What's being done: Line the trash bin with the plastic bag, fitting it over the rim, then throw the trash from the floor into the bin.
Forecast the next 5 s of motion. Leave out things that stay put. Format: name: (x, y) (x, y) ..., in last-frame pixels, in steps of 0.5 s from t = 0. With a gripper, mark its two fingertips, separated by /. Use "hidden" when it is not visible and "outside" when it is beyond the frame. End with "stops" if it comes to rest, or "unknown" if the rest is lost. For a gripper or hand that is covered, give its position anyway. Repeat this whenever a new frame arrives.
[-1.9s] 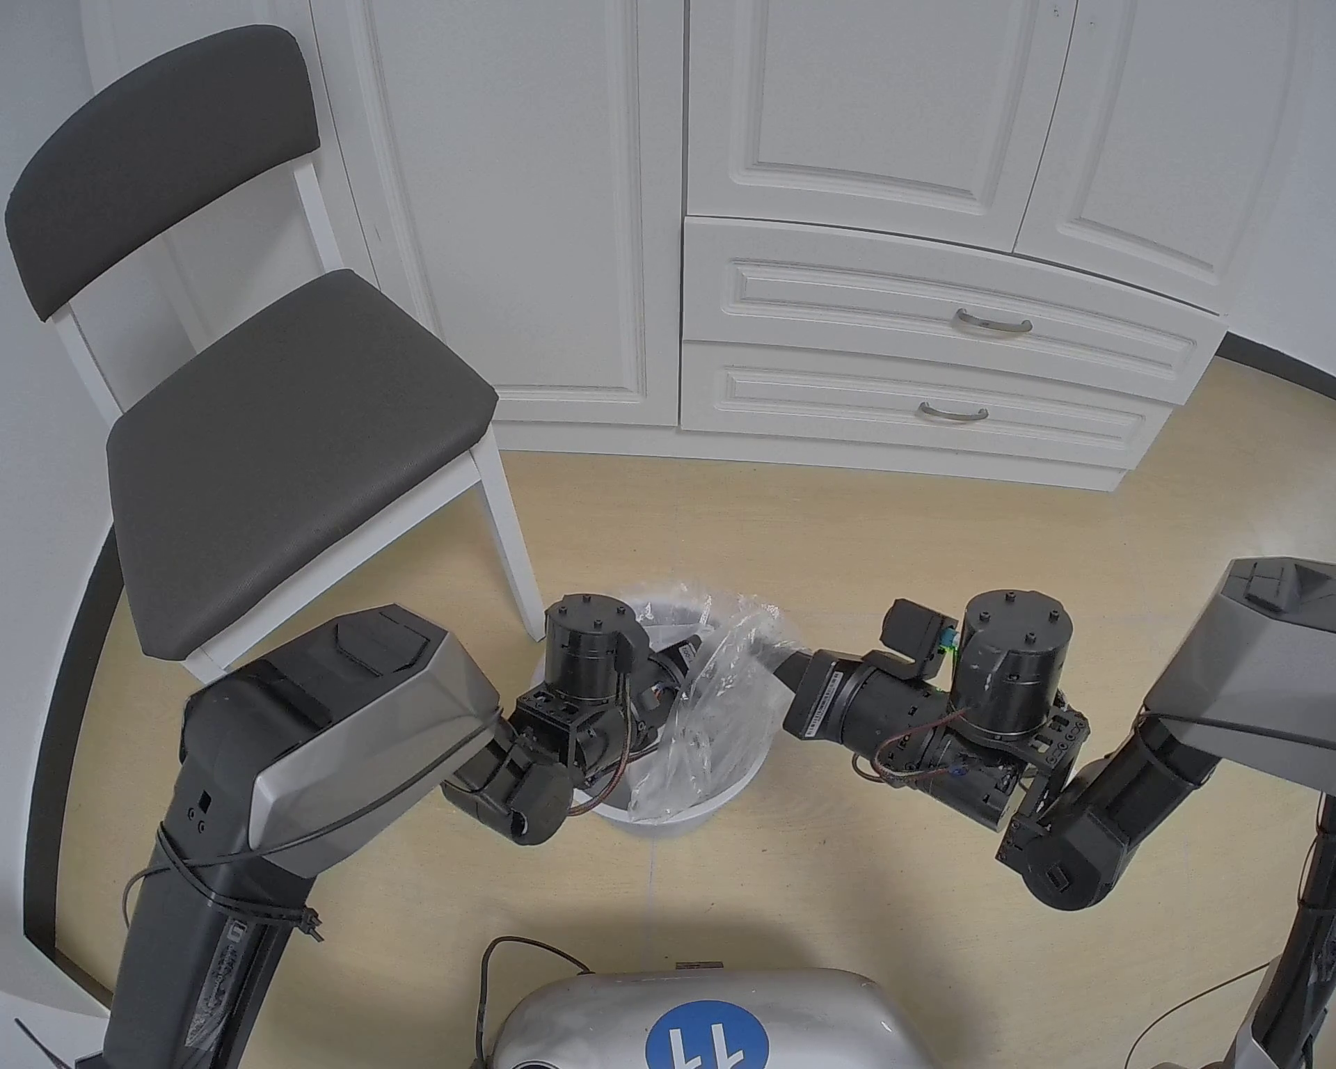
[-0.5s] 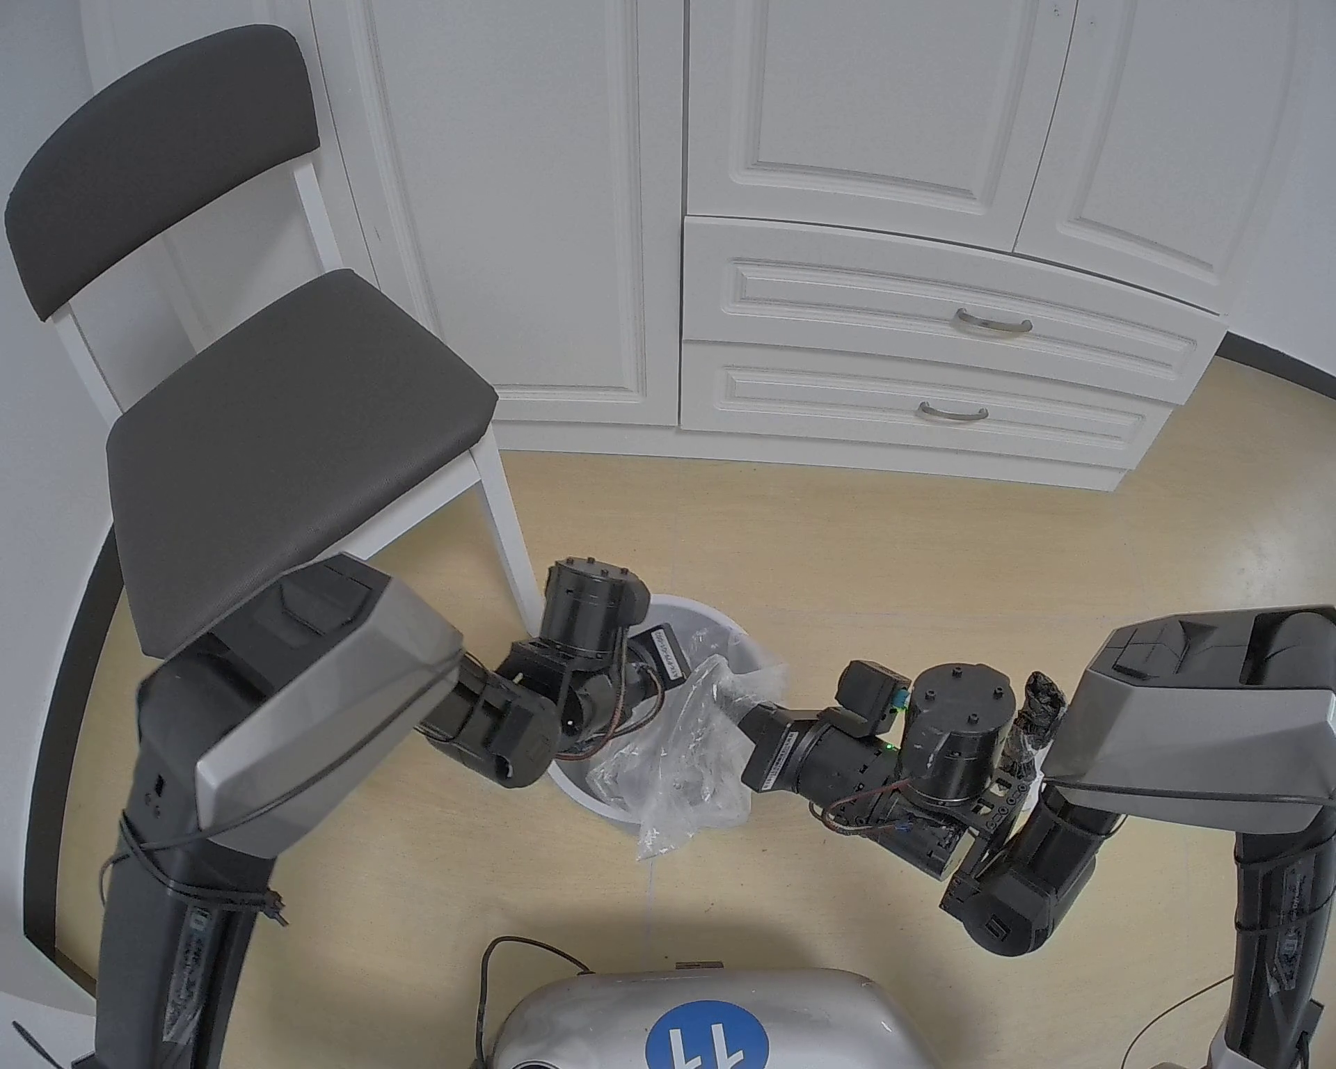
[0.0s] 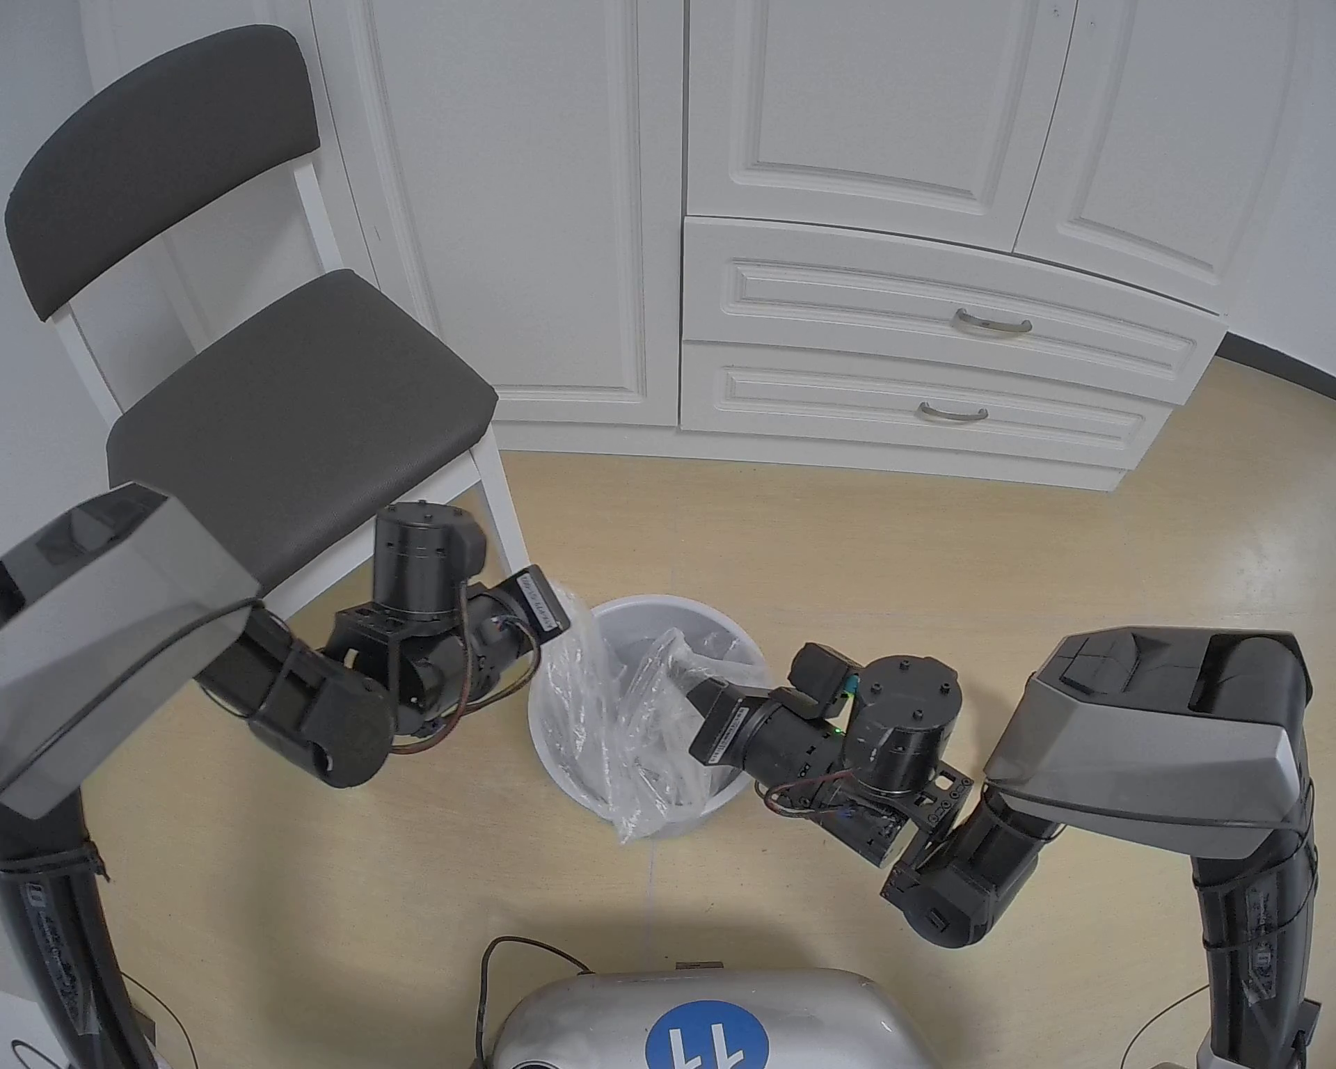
clear plastic bag: (637, 718) (605, 710) (618, 720) (638, 719) (655, 732) (670, 751) (674, 768) (674, 774) (674, 778) (672, 771) (673, 764)
robot's left gripper: (542, 602)/(547, 599) (489, 587)/(493, 584) (524, 599)/(529, 597) (543, 616)/(548, 613) (504, 653)/(508, 651) (469, 708)/(474, 707) (454, 765)/(459, 766) (461, 792)/(466, 792) (484, 762)/(489, 762) (481, 746)/(487, 745) (481, 730)/(486, 729)
robot's right gripper: (671, 667)/(675, 667) (631, 678)/(635, 678) (671, 687)/(675, 688) (735, 650)/(738, 651) (801, 692)/(805, 691) (862, 746)/(866, 744) (886, 790)/(889, 787) (880, 811)/(884, 808) (859, 773)/(863, 770) (847, 793)/(873, 774) (833, 811)/(891, 751)

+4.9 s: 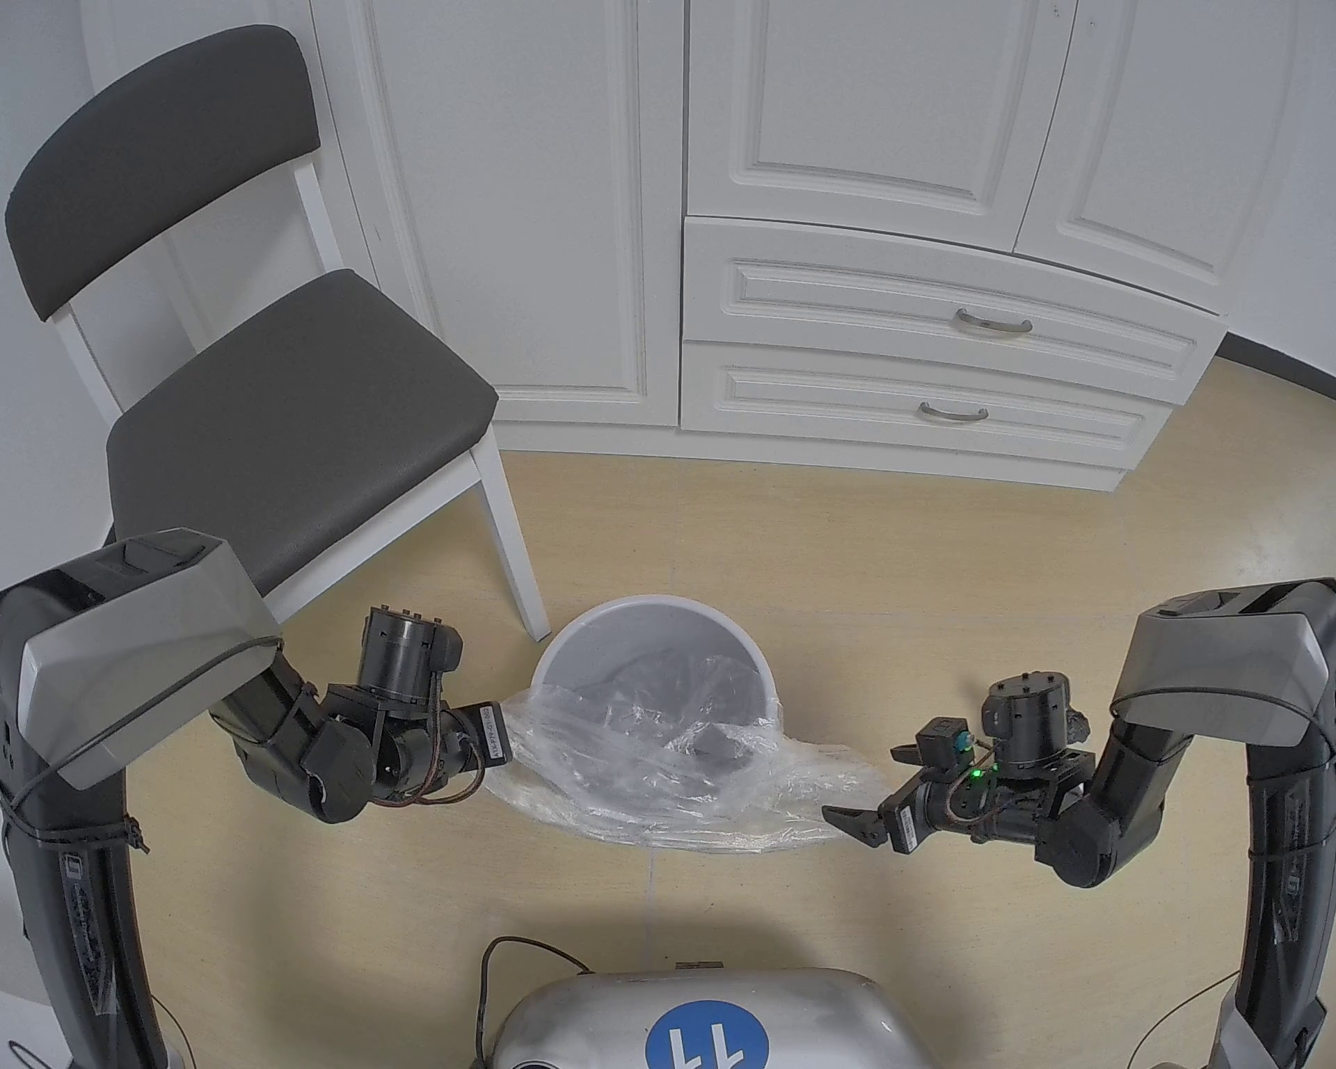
robot's left gripper: (480, 734)/(485, 733) (482, 719)/(487, 717) (482, 716)/(487, 715) (459, 725)/(505, 713) (438, 729)/(527, 707) (435, 729)/(524, 706) (430, 726)/(518, 703) stops
robot's right gripper: (829, 810)/(894, 755) (892, 798)/(924, 725) (772, 829)/(842, 743) (672, 913)/(755, 824) (620, 901)/(712, 828) (623, 778)/(718, 740) (641, 782)/(742, 728) (612, 899)/(710, 821) (621, 854)/(718, 797) (641, 807)/(736, 762) (644, 818)/(731, 776)

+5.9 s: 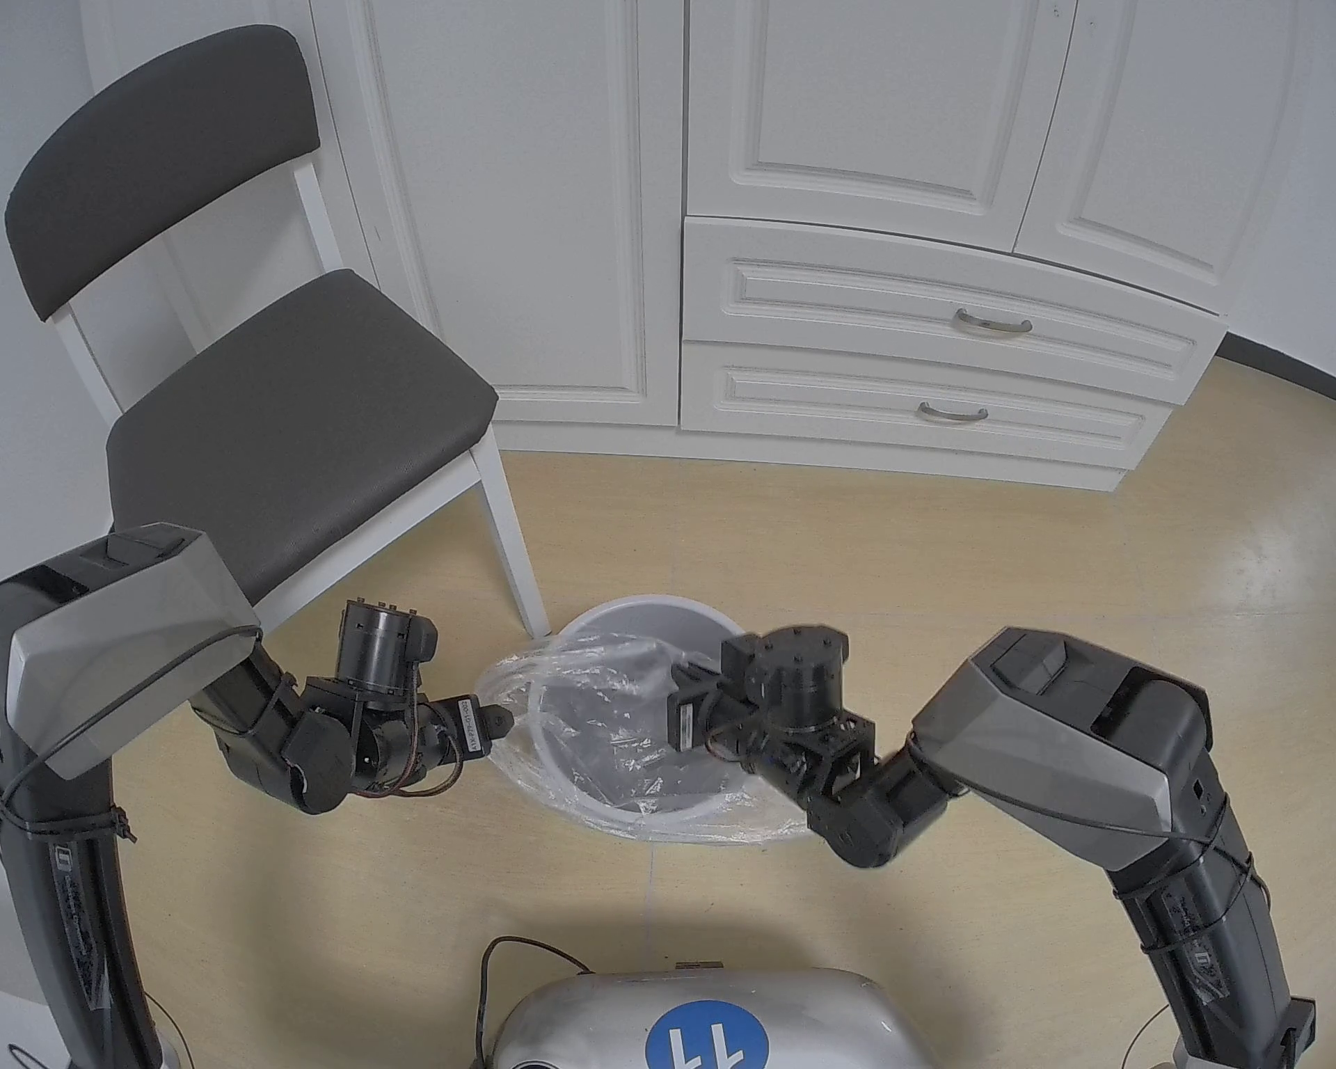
clear plastic bag: (662, 737) (664, 723) (667, 709) (668, 701) (668, 697) (668, 697) (668, 697) (668, 696) (668, 695) (664, 700) (660, 713)
robot's left gripper: (418, 735)/(507, 717) (406, 740)/(498, 729) (411, 729)/(505, 720) (424, 725)/(519, 715) (469, 699)/(563, 692) (474, 684)/(567, 680) (435, 653)/(524, 640) (423, 640)/(509, 623) (442, 635)/(528, 612) (447, 629)/(530, 602) (429, 661)/(512, 642)
robot's right gripper: (677, 669)/(682, 668) (672, 567)/(676, 567) (609, 552)/(677, 544) (574, 526)/(676, 511) (705, 628)/(808, 598) (800, 690)/(899, 654) (797, 708)/(892, 674) (811, 684)/(904, 658) (814, 664)/(904, 645) (801, 650)/(886, 647) (793, 679)/(875, 678)

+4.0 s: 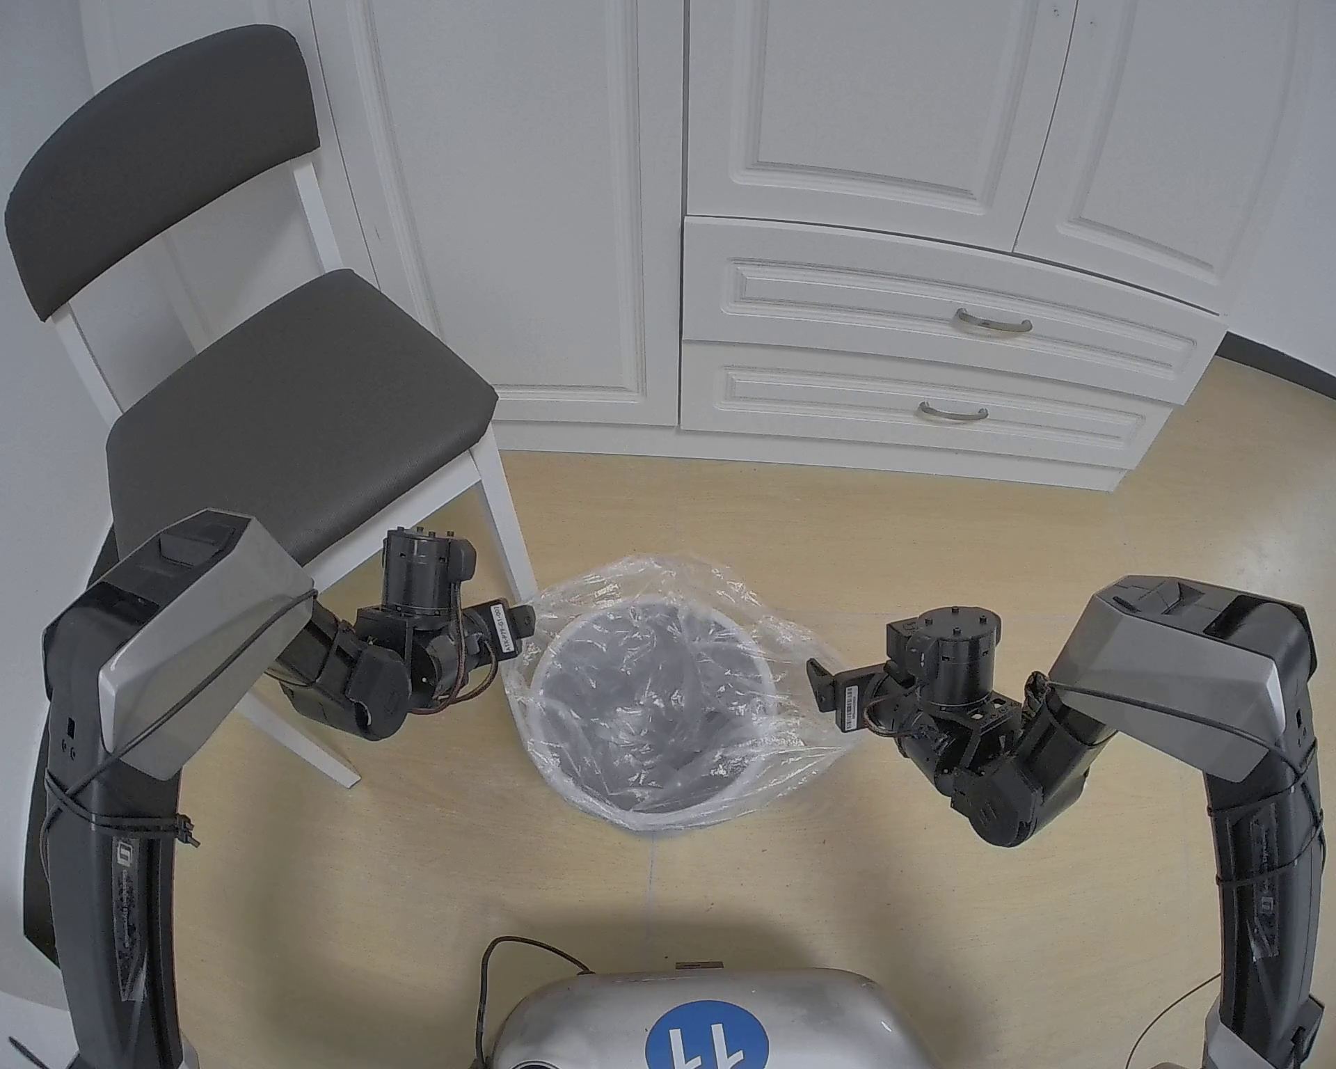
clear plastic bag: (668, 695) (664, 700) (660, 713) (655, 722) (655, 719) (660, 718) (658, 716) (654, 713) (656, 718) (665, 714) (670, 710)
robot's left gripper: (442, 635)/(528, 612) (447, 629)/(530, 602) (429, 661)/(512, 642) (410, 673)/(498, 663) (428, 677)/(519, 669) (479, 702)/(576, 702) (478, 734)/(574, 746) (445, 721)/(539, 737) (451, 751)/(542, 771) (483, 780)/(573, 803) (507, 779)/(596, 800)
robot's right gripper: (814, 664)/(904, 645) (801, 650)/(886, 647) (793, 679)/(875, 678) (798, 691)/(880, 688) (792, 677)/(883, 660) (760, 734)/(852, 706) (763, 758)/(854, 725) (760, 751)/(852, 714) (764, 769)/(856, 726) (749, 762)/(842, 718) (749, 757)/(843, 715)

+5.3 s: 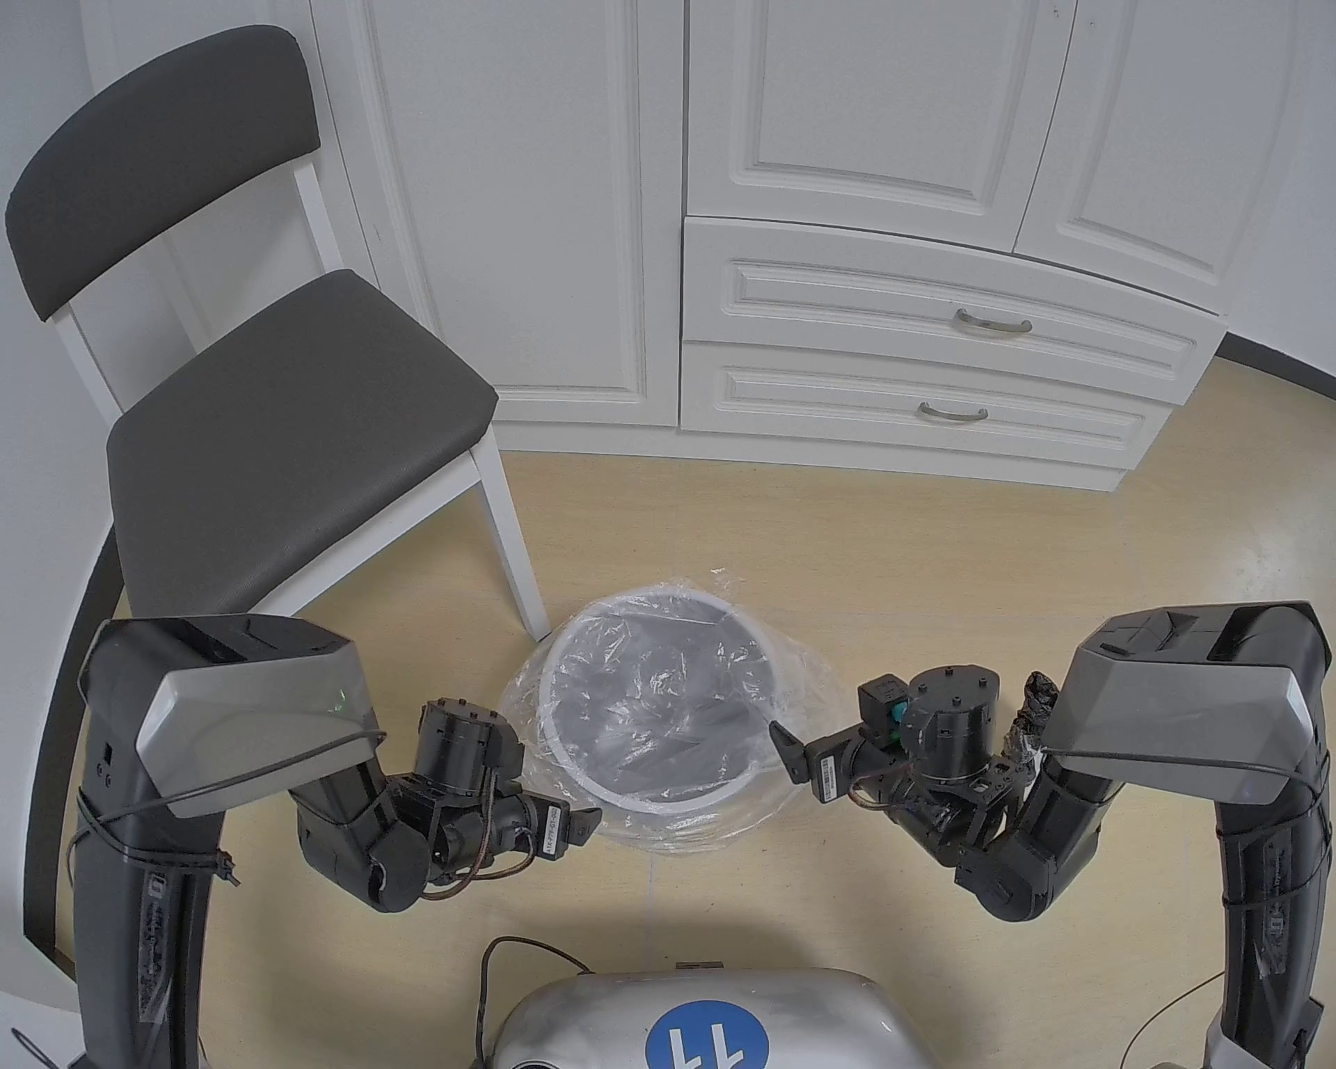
robot's left gripper: (508, 787)/(596, 810) (502, 781)/(590, 815) (439, 698)/(526, 717) (417, 704)/(501, 716) (431, 715)/(512, 725) (465, 718)/(546, 719) (460, 716)/(541, 716) (453, 717)/(535, 718) (429, 718)/(513, 729) stops
robot's right gripper: (777, 726)/(871, 687) (797, 719)/(884, 692) (762, 756)/(844, 741) (763, 758)/(845, 743) (763, 759)/(844, 745) (773, 758)/(854, 749) (798, 740)/(879, 731) (808, 733)/(890, 725) (812, 696)/(897, 688) (750, 593)/(826, 613) (740, 632)/(817, 647)

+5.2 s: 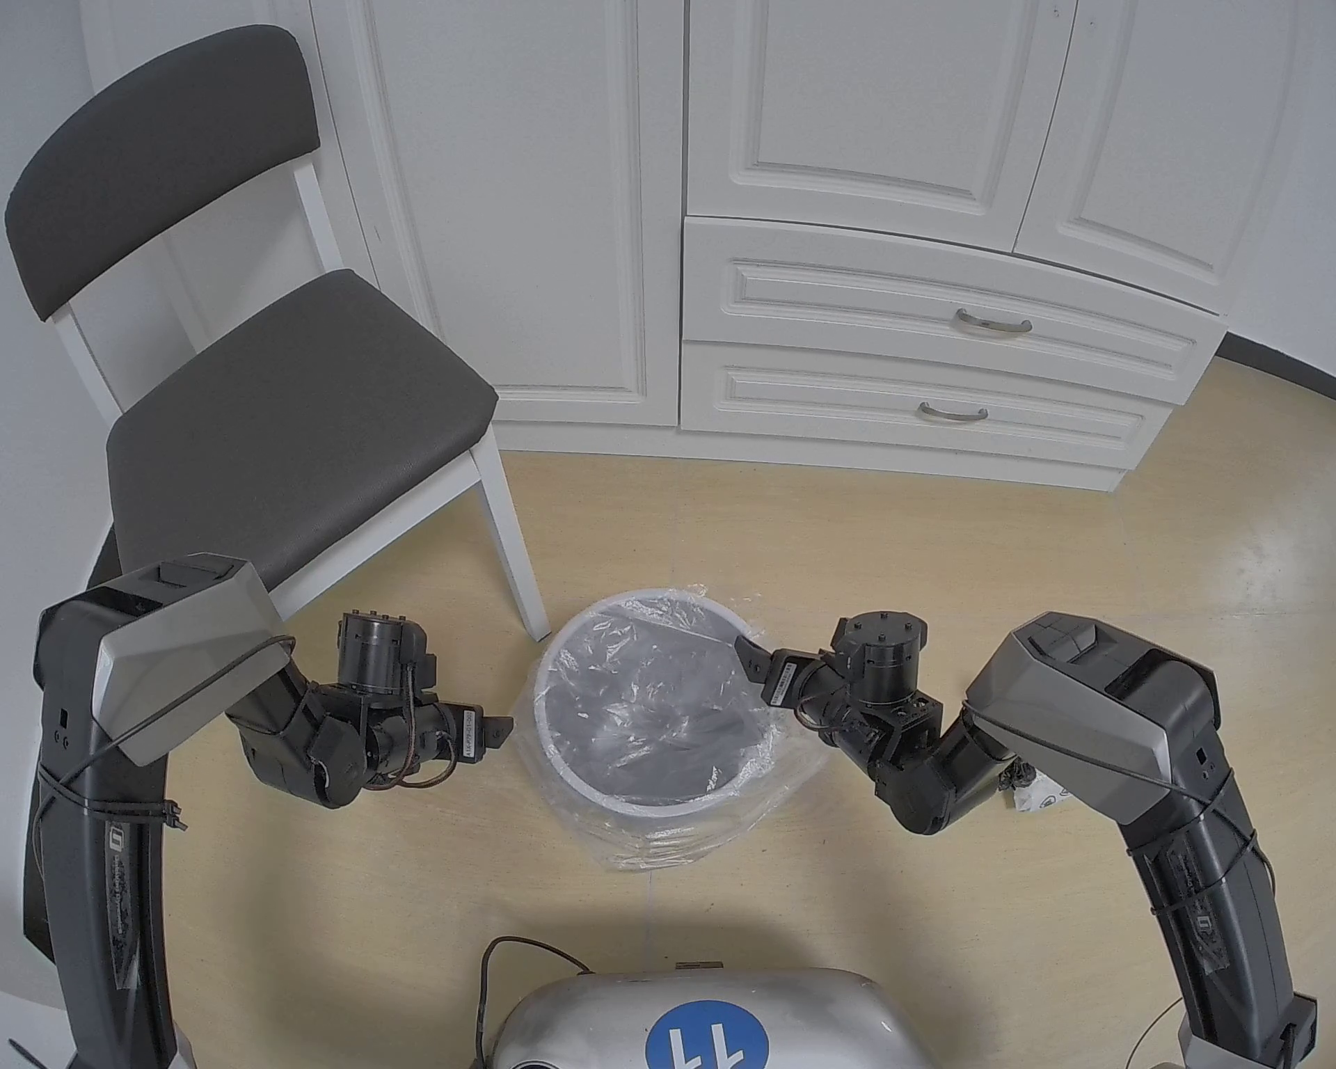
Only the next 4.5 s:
clear plastic bag: (666, 724) (670, 722) (670, 724) (666, 729) (662, 737) (641, 751) (647, 760) stops
round white trash bin: (660, 708) (662, 708) (662, 708) (653, 714) (647, 718) (626, 734) (630, 742) stops
robot's left gripper: (425, 710)/(508, 721) (423, 710)/(507, 721) (424, 711)/(508, 721) (424, 710)/(507, 721) (419, 708)/(502, 718) (408, 697)/(492, 705) stops
robot's right gripper: (743, 643)/(820, 656) (746, 615)/(823, 632) (755, 610)/(829, 629) (765, 634)/(837, 652) (767, 683)/(843, 697) (734, 732)/(816, 735) (805, 733)/(886, 720) (776, 656)/(859, 653) (757, 692)/(837, 687) (763, 733)/(841, 734)

